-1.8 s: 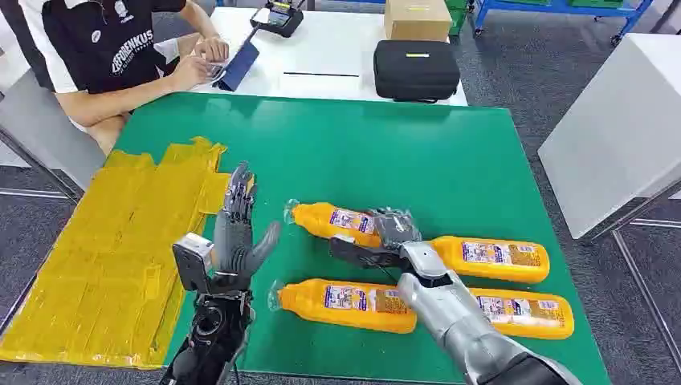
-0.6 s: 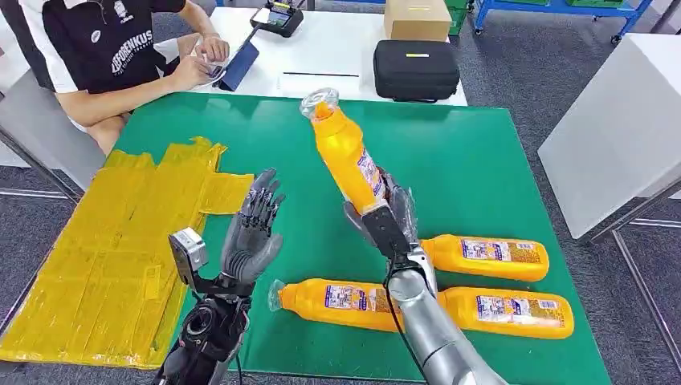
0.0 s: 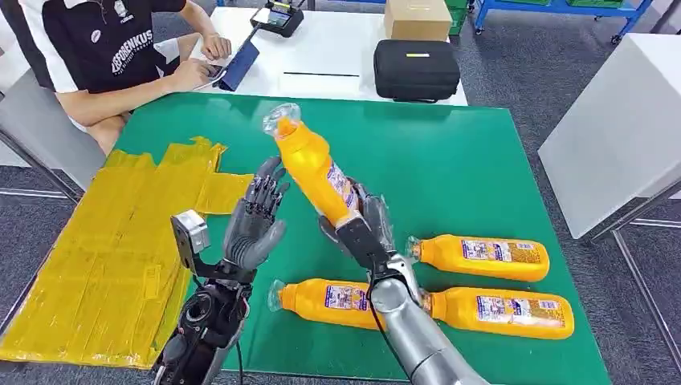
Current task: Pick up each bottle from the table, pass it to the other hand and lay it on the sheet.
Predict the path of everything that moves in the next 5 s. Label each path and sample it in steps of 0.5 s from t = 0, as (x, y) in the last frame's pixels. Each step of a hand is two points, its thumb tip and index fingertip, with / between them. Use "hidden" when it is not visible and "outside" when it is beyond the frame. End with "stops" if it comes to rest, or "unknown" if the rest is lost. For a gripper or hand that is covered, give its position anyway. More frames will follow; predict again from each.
orange juice bottle: (315, 172) (268, 194) (249, 204) (244, 205) (240, 207) (225, 207) (194, 207) (163, 206) (144, 221) (140, 239) (152, 238)
left robot hand: (282, 223)/(278, 158) (282, 221)/(270, 164) (278, 225)/(269, 164) (272, 222)/(262, 170) (265, 219)/(255, 177) (248, 219)/(235, 181) (215, 223)/(195, 183) (181, 228)/(155, 184) (171, 235)/(140, 197) (167, 250)/(141, 213) (170, 253)/(162, 212)
right robot hand: (322, 221)/(350, 181) (285, 240)/(306, 191) (271, 255)/(288, 199) (267, 261)/(286, 198) (262, 267)/(284, 196) (263, 266)/(290, 191) (272, 257)/(307, 179) (281, 248)/(325, 167) (280, 247)/(323, 166) (279, 248)/(321, 168) (277, 253)/(315, 173)
human hand on the left: (209, 64)/(219, 72) (205, 60)/(215, 69) (202, 60)/(211, 68) (200, 59)/(207, 68) (197, 59)/(203, 68) (195, 59)/(201, 67) (194, 60)/(203, 65) (193, 62)/(205, 63) (185, 57)/(192, 70) stops

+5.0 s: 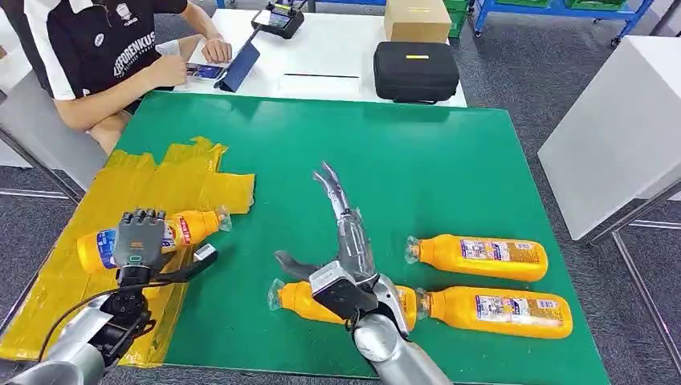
orange juice bottle: (152, 238) (168, 223) (166, 230) (170, 220) (174, 210) (172, 213) (169, 222) (168, 229) (172, 235) (172, 225) (170, 179)
left robot hand: (170, 253)/(162, 212) (179, 249)/(171, 199) (178, 252)/(162, 200) (180, 239)/(160, 182) (183, 226)/(159, 164) (185, 224)/(162, 156) (188, 226)/(166, 155) (190, 228)/(167, 158) (192, 228)/(167, 160) (193, 223)/(169, 156) (194, 222)/(169, 157)
right robot hand: (277, 253)/(315, 173) (277, 255)/(311, 175) (278, 256)/(311, 177) (296, 266)/(312, 192) (314, 277)/(312, 207) (321, 287)/(307, 223) (319, 295)/(300, 233) (316, 277)/(319, 208) (308, 263)/(332, 179) (304, 305)/(298, 226) (319, 331)/(296, 266)
human hand on the left: (183, 60)/(187, 70) (185, 61)/(190, 71) (185, 61)/(191, 72) (172, 89)/(178, 105) (159, 116)/(165, 137) (158, 147)/(170, 155) (154, 170)/(156, 181) (152, 175)/(137, 204) (152, 177)/(138, 211) (153, 172)/(141, 197) (161, 112)/(162, 128)
human hand on the right: (202, 51)/(211, 61) (205, 53)/(214, 63) (204, 53)/(213, 63) (204, 53)/(212, 62) (203, 52)/(212, 62) (203, 52)/(212, 61) (202, 53)/(211, 62) (200, 51)/(210, 60) (192, 50)/(203, 57) (185, 47)/(196, 54) (195, 41)/(205, 48)

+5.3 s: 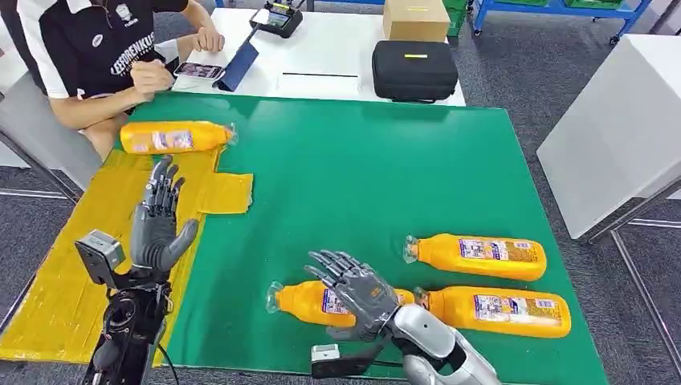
orange juice bottle: (176, 137) (186, 103) stops
orange juice bottle: (345, 304) (345, 299) (346, 290) (349, 281) (356, 261) (357, 232) (358, 203) (362, 190) (340, 197) (301, 206) (284, 211)
left robot hand: (194, 222)/(169, 157) (193, 225)/(169, 161) (193, 226)/(170, 164) (194, 230)/(176, 165) (194, 232)/(177, 165) (193, 237)/(175, 169) (193, 242)/(172, 174) (212, 242)/(197, 175) (246, 232)/(231, 175) (282, 219)/(262, 173) (298, 224)/(297, 162)
right robot hand: (329, 331)/(305, 268) (343, 326)/(324, 265) (351, 316)/(336, 255) (357, 307)/(344, 248) (359, 288)/(351, 242) (358, 263)/(364, 215) (358, 237)/(377, 189) (358, 225)/(387, 180) (335, 234)/(363, 187) (299, 246)/(321, 195) (286, 252)/(305, 199)
human hand on the left: (162, 65)/(170, 80) (171, 52)/(180, 66) (175, 53)/(184, 67) (177, 56)/(187, 68) (179, 57)/(190, 72) (184, 62)/(199, 75) (189, 66)/(207, 78) (191, 69)/(211, 80) (185, 66)/(200, 78) (174, 60)/(181, 74) (178, 61)/(185, 77)
human hand on the right: (196, 43)/(205, 50) (198, 44)/(208, 52) (198, 45)/(209, 53) (198, 46)/(209, 54) (198, 47)/(209, 56) (201, 50)/(211, 58) stops

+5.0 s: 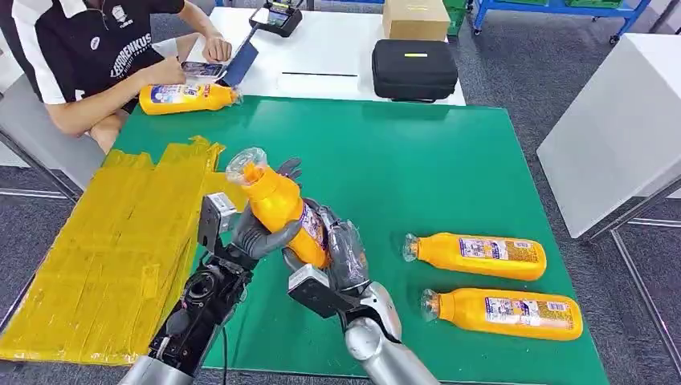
orange juice bottle: (284, 211) (277, 211) (272, 213) (279, 216) (268, 207) (231, 187) (211, 192) (186, 219) (174, 230) (185, 241) (198, 217)
left robot hand: (298, 224)/(297, 162) (295, 222)/(292, 162) (292, 220)/(289, 181) (292, 220)/(289, 179) (281, 206)/(270, 168) (261, 189)/(223, 158) (249, 200)/(224, 154) (226, 222)/(205, 182) (202, 238)/(197, 195) (209, 261)/(218, 216) (218, 255)/(227, 204)
right robot hand: (286, 252)/(305, 199) (281, 249)/(299, 198) (278, 252)/(292, 192) (286, 269)/(312, 202) (304, 268)/(343, 199) (339, 248)/(395, 185) (371, 241)/(426, 191) (387, 239)/(441, 191) stops
human hand on the left: (178, 61)/(185, 77) (165, 52)/(170, 65) (147, 45)/(158, 57) (148, 43)/(161, 53) (179, 57)/(187, 64) stops

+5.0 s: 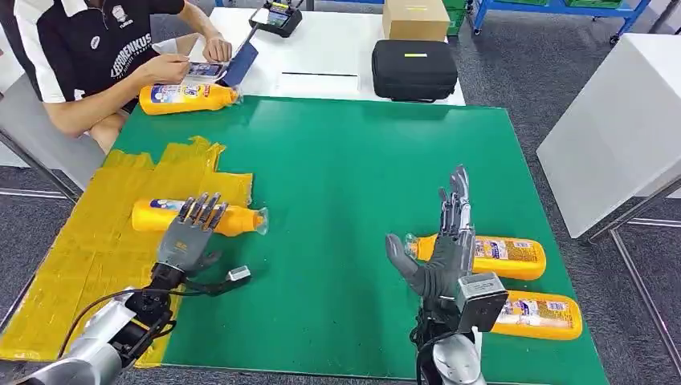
orange juice bottle: (188, 99) (188, 99) (186, 100) (185, 92) (186, 78) (192, 70) stops
orange juice bottle: (198, 217) (200, 211) (200, 211) (200, 211) (200, 211) (195, 220) (181, 192) (142, 128) (132, 95) (150, 88) (153, 86)
left robot hand: (218, 255)/(227, 204) (242, 244)/(244, 190) (262, 221)/(231, 147) (254, 215)/(199, 120) (235, 223)/(175, 112) (221, 223)/(158, 107) (215, 218)/(150, 105) (213, 215)/(147, 106) (212, 214)/(146, 108) (212, 215)/(147, 110) (215, 214)/(151, 111)
right robot hand: (389, 237)/(442, 189) (391, 241)/(443, 194) (395, 242)/(461, 187) (411, 239)/(466, 178) (435, 237)/(456, 175) (456, 230)/(459, 171) (478, 233)/(474, 179) (491, 243)/(489, 192) (499, 247)/(505, 195) (511, 247)/(520, 193) (499, 262)/(497, 208)
human hand on the left: (183, 58)/(191, 65) (168, 47)/(176, 55) (167, 68)/(181, 83) (163, 107)/(173, 129) (145, 141)/(142, 167) (133, 171)/(122, 198) (129, 168)/(112, 196) (126, 122)/(126, 146) (124, 87)/(141, 108) (122, 69)/(146, 89) (130, 80)/(147, 89)

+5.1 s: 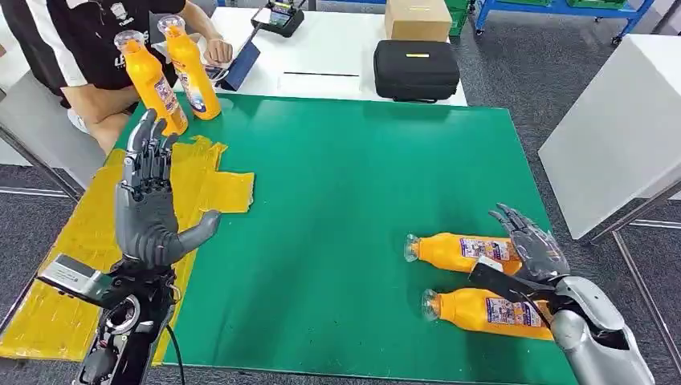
orange juice bottle: (479, 257) (479, 257) (479, 257) (479, 257) (479, 257) (479, 256) (479, 254) (477, 249) (476, 245) (474, 238) (472, 234)
left robot hand: (216, 214)/(152, 111) (218, 212)/(155, 110) (219, 211)/(159, 111) (220, 211)/(161, 112) (220, 210)/(161, 113) (219, 210)/(161, 115) (219, 214)/(162, 119) stops
right robot hand: (496, 266)/(491, 212) (495, 268)/(487, 214) (495, 268)/(491, 215) (493, 268)/(488, 217) (492, 268)/(487, 218) (491, 269)/(488, 219) (490, 270)/(485, 218) (483, 265)/(480, 215) (479, 261)/(476, 213) (473, 255)/(473, 215) (470, 252)/(471, 217)
human hand on the left: (132, 83)/(147, 90) (115, 70)/(130, 77) outside outside outside outside outside outside outside outside outside

